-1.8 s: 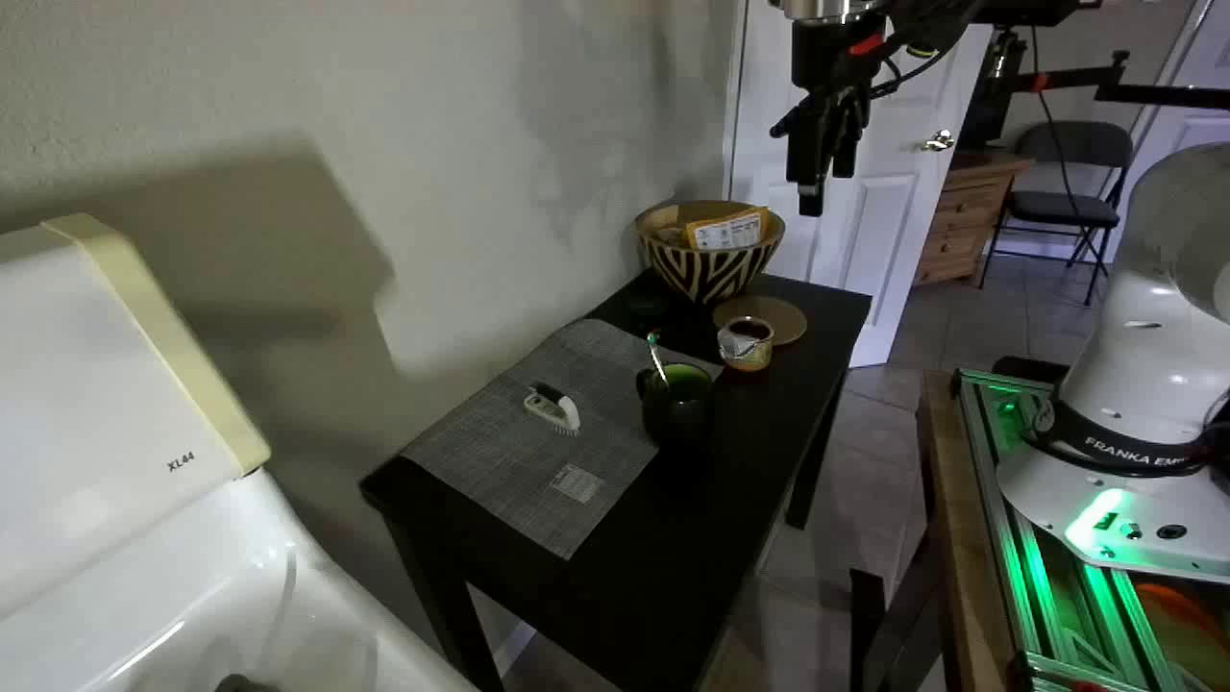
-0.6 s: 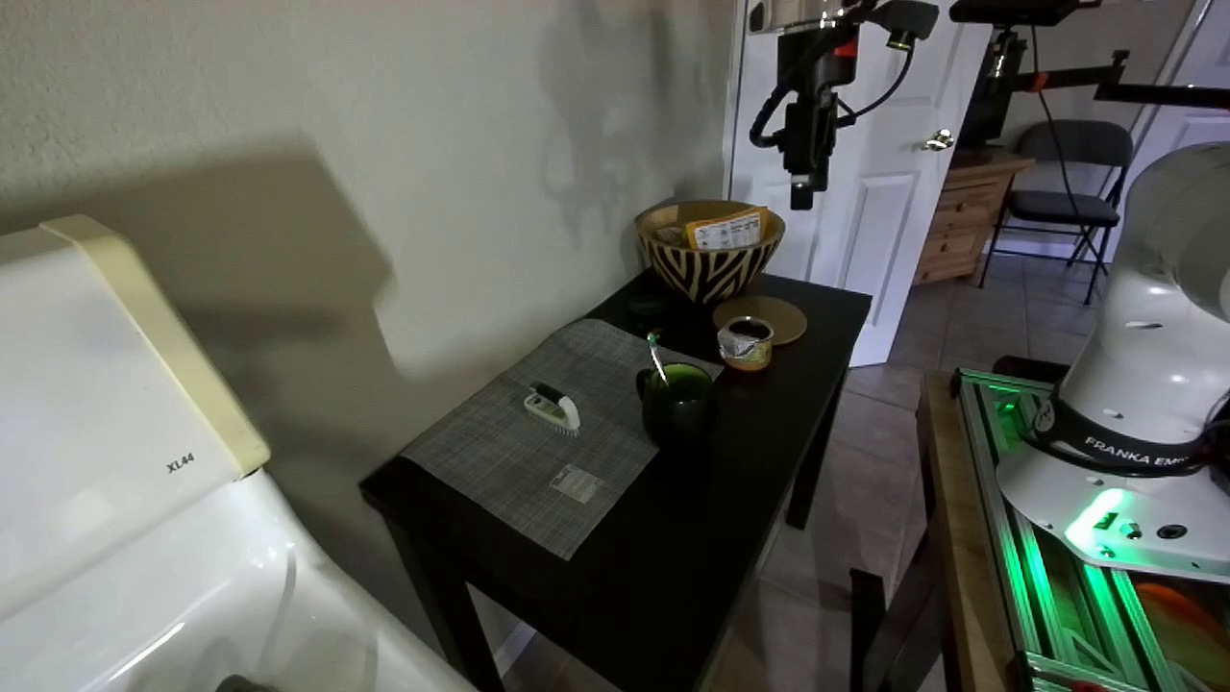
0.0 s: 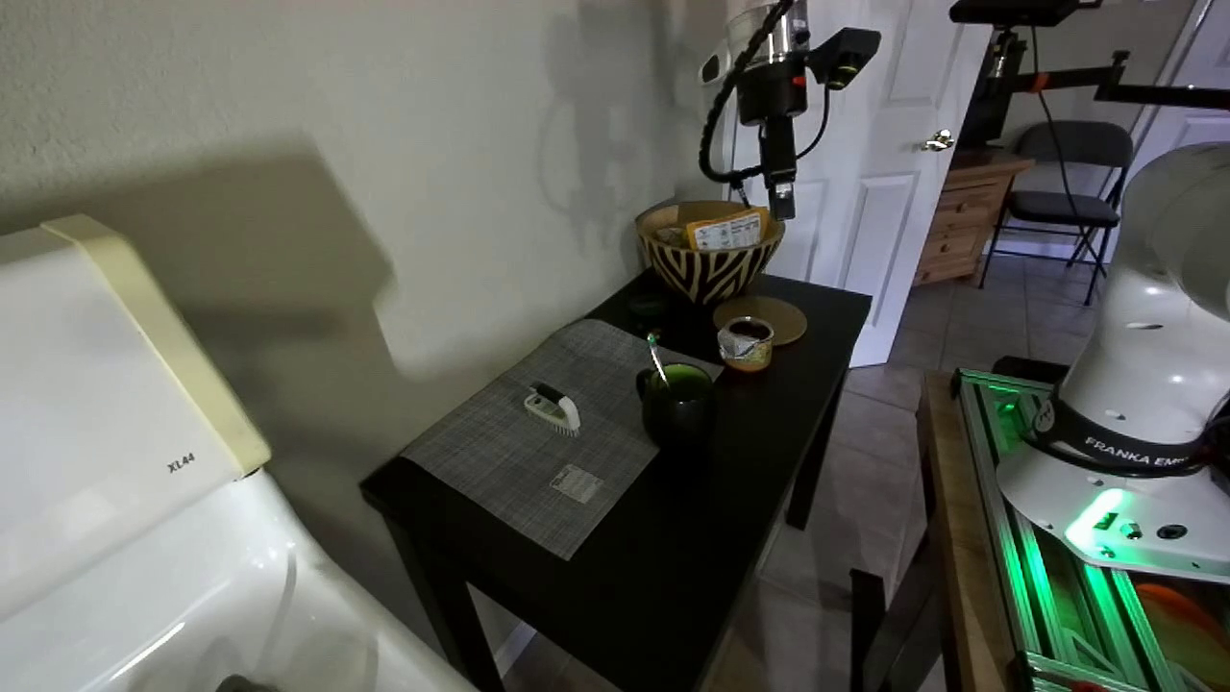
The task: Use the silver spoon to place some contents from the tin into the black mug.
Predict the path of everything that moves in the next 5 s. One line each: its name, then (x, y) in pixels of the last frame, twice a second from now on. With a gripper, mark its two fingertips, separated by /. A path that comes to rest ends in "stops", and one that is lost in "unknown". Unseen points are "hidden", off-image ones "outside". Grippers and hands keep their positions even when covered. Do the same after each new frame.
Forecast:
gripper: (780, 218)/(787, 220) (758, 226)/(770, 226) (720, 251)/(750, 241) (687, 286)/(713, 283) (671, 307)/(699, 305) (652, 332)/(676, 332) (653, 352)/(665, 352) stops

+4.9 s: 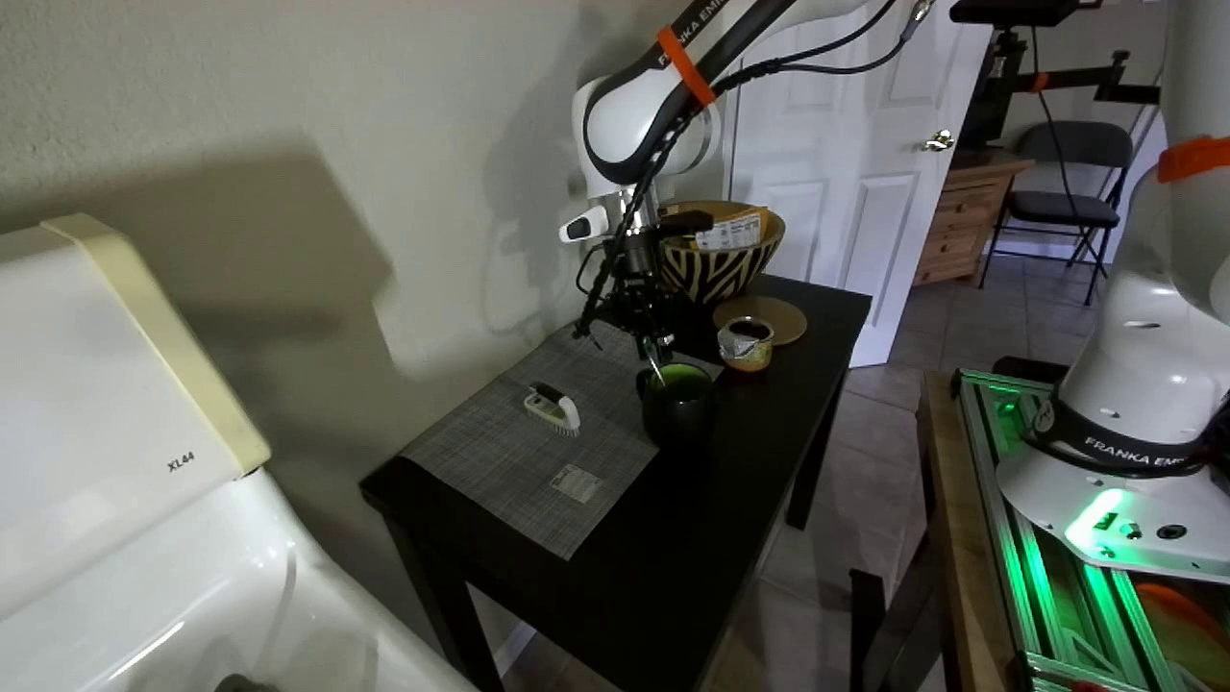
silver spoon: (667, 383) (667, 383) (667, 383) (671, 378) (680, 346) (714, 278) (755, 248) (802, 252) (849, 256) (819, 267) (793, 283)
gripper: (649, 358)/(668, 360) (650, 357)/(669, 359) (648, 359)/(663, 360) (654, 359)/(658, 359) (665, 310)/(669, 310) (692, 222)/(696, 223) (772, 199)/(774, 200) (830, 212)/(831, 212) (861, 215)/(861, 215) (831, 231)/(830, 232) (803, 249)/(801, 250)

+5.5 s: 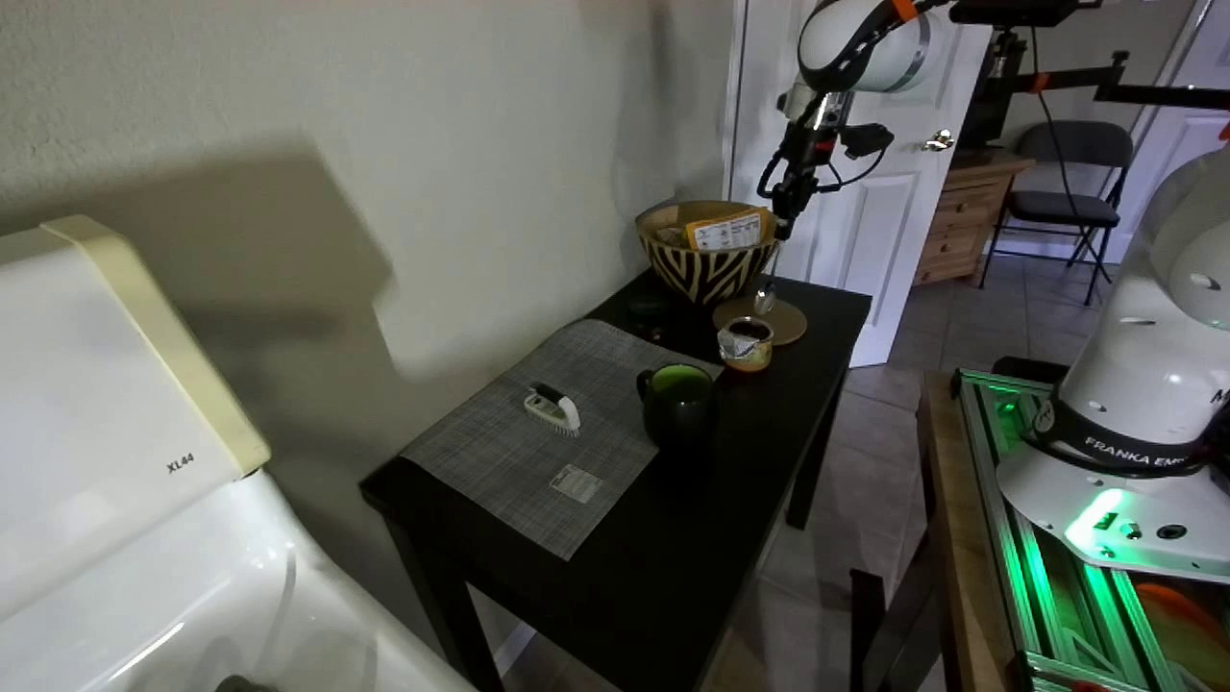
silver spoon: (773, 275) (760, 285) (756, 299) (756, 309) (755, 314) (758, 319) (752, 333) (749, 353) (757, 366) (750, 367) (742, 364)
small open tin with yellow label: (746, 344) (746, 344) (746, 345) (746, 347) (748, 349) (752, 349) (746, 360) (743, 382) (752, 395) stops
gripper: (782, 238)/(781, 239) (768, 249)/(766, 250) (763, 262)/(762, 264) (762, 273)/(760, 275) (757, 277)/(756, 279) (762, 279)/(761, 281) (755, 292)/(754, 293) (755, 317)/(755, 318) (763, 333)/(763, 333) (759, 334)/(758, 333) (749, 331)/(749, 330)

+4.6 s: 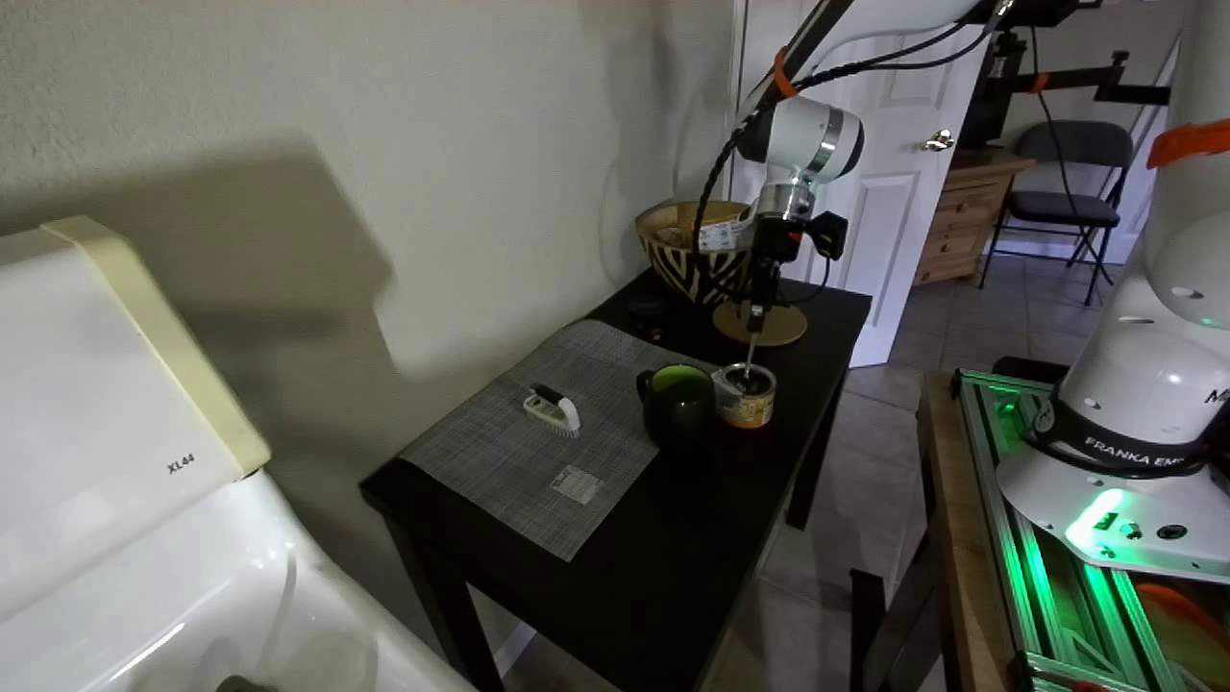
silver spoon: (748, 367) (740, 364) (743, 366) (746, 365) (748, 361) (749, 357) (748, 343) (746, 329) (741, 320) (727, 308) (716, 306)
gripper: (756, 333)/(756, 332) (749, 330)/(748, 329) (751, 334)/(750, 332) (753, 331)/(753, 330) (756, 326)/(757, 325) (759, 320)/(760, 319) (759, 313)/(760, 312) (755, 303)/(756, 301) (747, 292)/(749, 290) (736, 281)/(738, 279) (725, 275)/(727, 273)

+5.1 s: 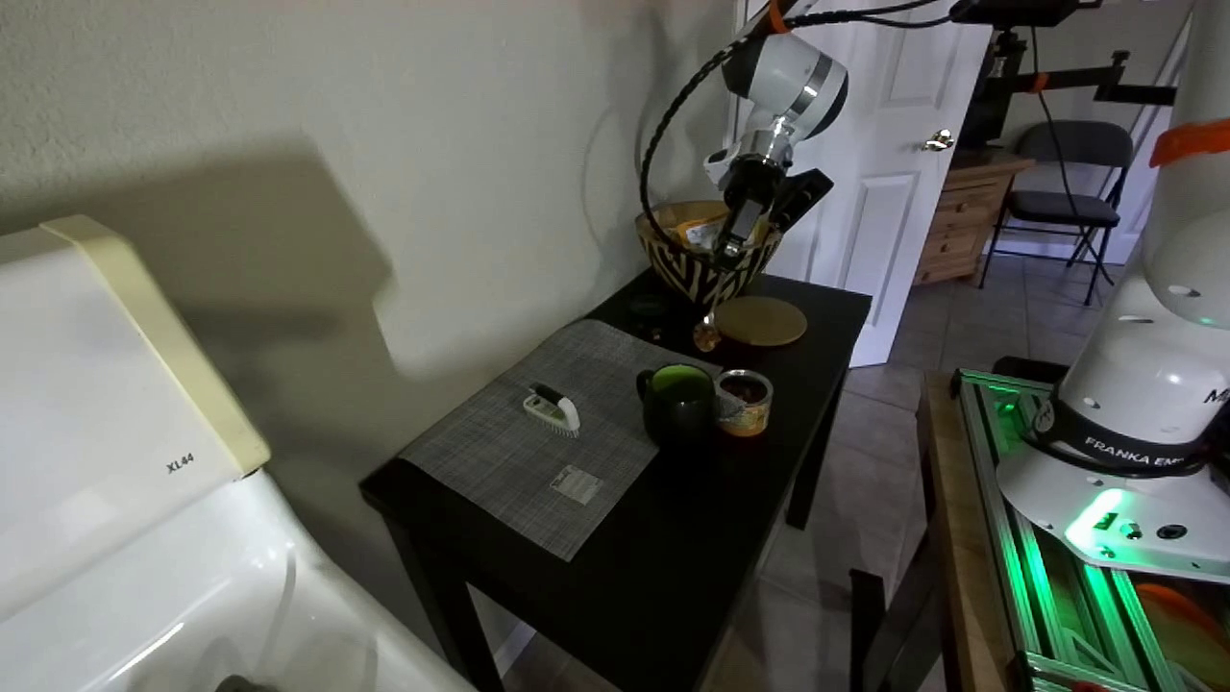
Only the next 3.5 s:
silver spoon: (715, 306) (701, 312) (690, 321) (686, 325) (679, 335) (682, 353) (682, 367) (680, 381)
gripper: (723, 275)/(725, 273) (708, 280)/(710, 279) (699, 287)/(700, 286) (693, 290)/(694, 290) (683, 293)/(686, 293) (683, 311)/(685, 312) (680, 324)/(682, 325) (679, 287)/(694, 294)

